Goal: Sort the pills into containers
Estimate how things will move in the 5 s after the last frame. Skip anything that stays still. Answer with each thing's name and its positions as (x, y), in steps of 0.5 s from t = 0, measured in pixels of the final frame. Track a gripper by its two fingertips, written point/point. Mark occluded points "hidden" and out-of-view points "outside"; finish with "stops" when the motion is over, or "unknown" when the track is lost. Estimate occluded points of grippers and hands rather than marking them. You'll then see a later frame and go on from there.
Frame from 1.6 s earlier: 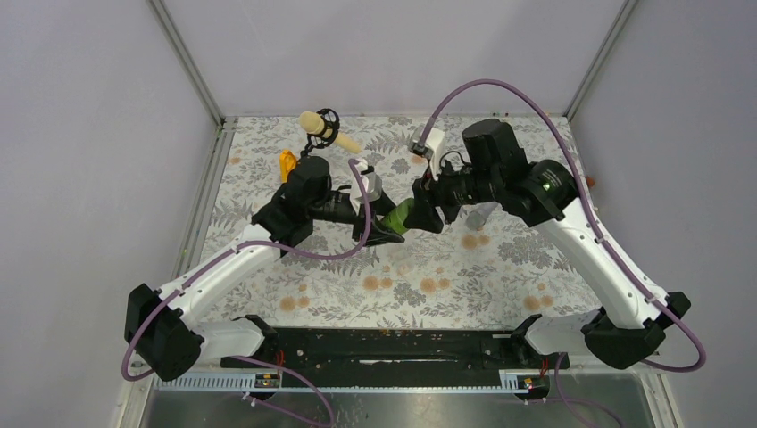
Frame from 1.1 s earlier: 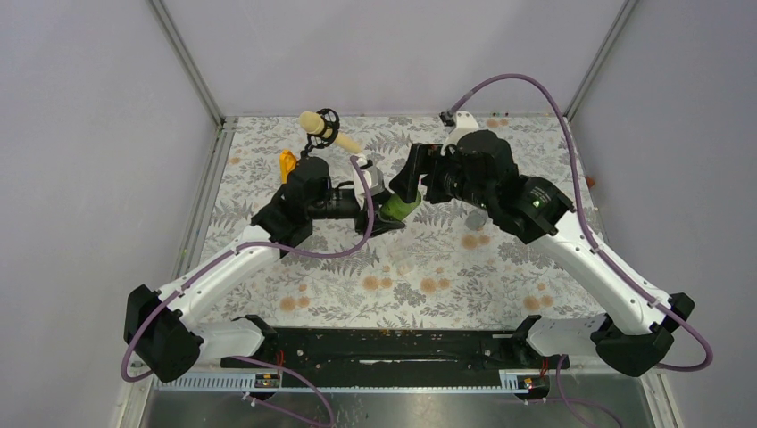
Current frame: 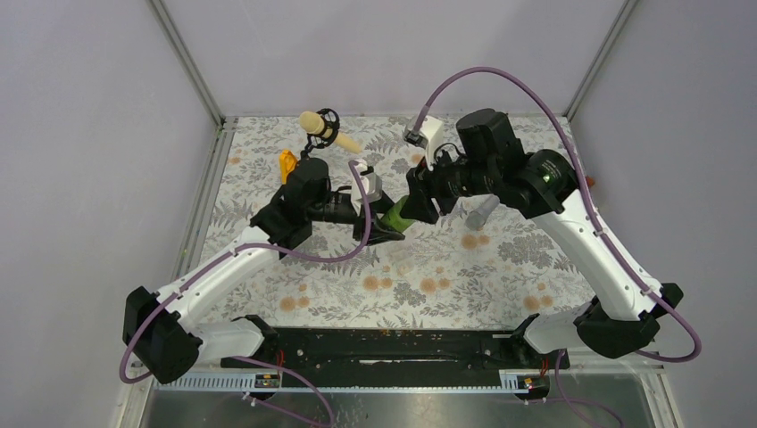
green pill bottle: (399, 215) (399, 210) (398, 206) (398, 207) (407, 209) (455, 227) (461, 234) (464, 238) stops
robot's left gripper: (405, 215)/(405, 234) (399, 211)/(402, 229) (401, 206)/(404, 225) (401, 205)/(404, 223) (397, 187)/(409, 221) (368, 169)/(394, 195) (359, 168)/(387, 189) (360, 174)/(387, 192) (359, 178)/(387, 192) (347, 187)/(377, 194) (339, 185)/(370, 189)
robot's right gripper: (401, 213)/(412, 197) (391, 197)/(407, 188) (389, 173)/(422, 173) (385, 198)/(409, 190) (393, 197)/(412, 192) (448, 210)/(469, 211) (456, 222)/(476, 224) (452, 225)/(481, 229) (438, 207)/(468, 209) (400, 250)/(428, 243) (392, 262)/(416, 252)

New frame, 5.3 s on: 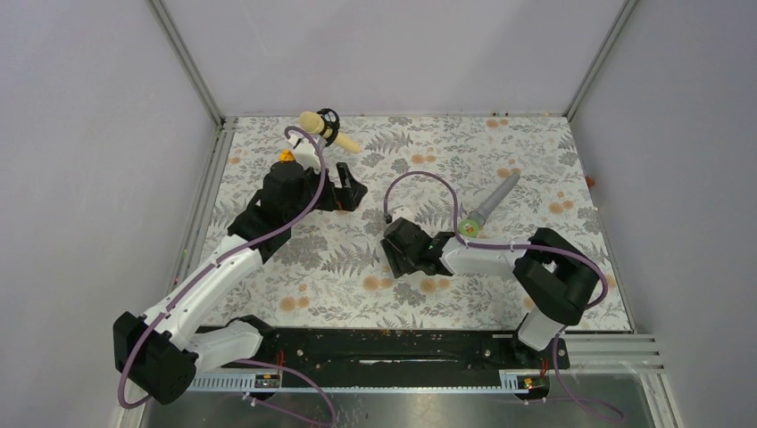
robot's left gripper: (335, 185)/(365, 187) (332, 183)/(362, 184) (343, 199)/(369, 191) (370, 204)/(393, 196) (382, 205)/(401, 200) (382, 203)/(399, 198) (384, 194)/(396, 187) (385, 193)/(393, 187) (389, 190)/(392, 186) (357, 196)/(372, 179) (306, 203)/(331, 185)
robot's right gripper: (396, 266)/(414, 258) (401, 264)/(414, 258) (396, 251)/(408, 241) (398, 246)/(409, 232) (397, 245)/(407, 231) (399, 233)/(411, 221) (398, 217)/(412, 208) (396, 209)/(411, 201) (396, 209)/(410, 201) (398, 210)/(414, 205) (402, 236)/(416, 233)

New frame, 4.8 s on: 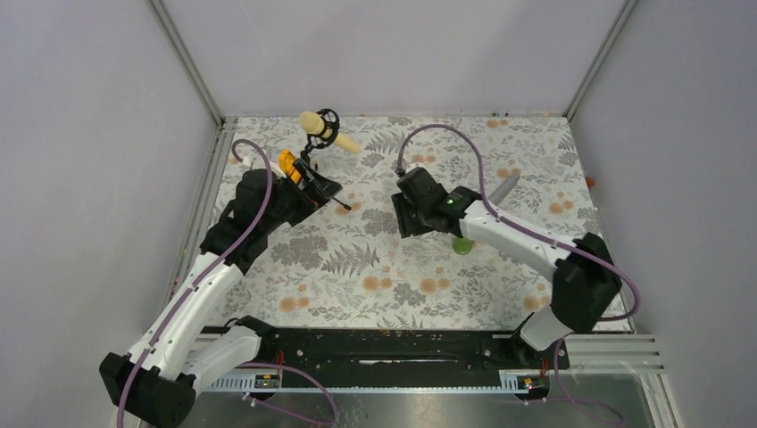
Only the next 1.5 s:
robot's left gripper: (317, 202)/(339, 185) (295, 204)/(323, 187) (291, 216)/(322, 202) (275, 221)/(308, 211)
robot's right gripper: (402, 229)/(417, 225) (398, 239)/(412, 236) (396, 246)/(420, 241) (435, 209)/(473, 204)

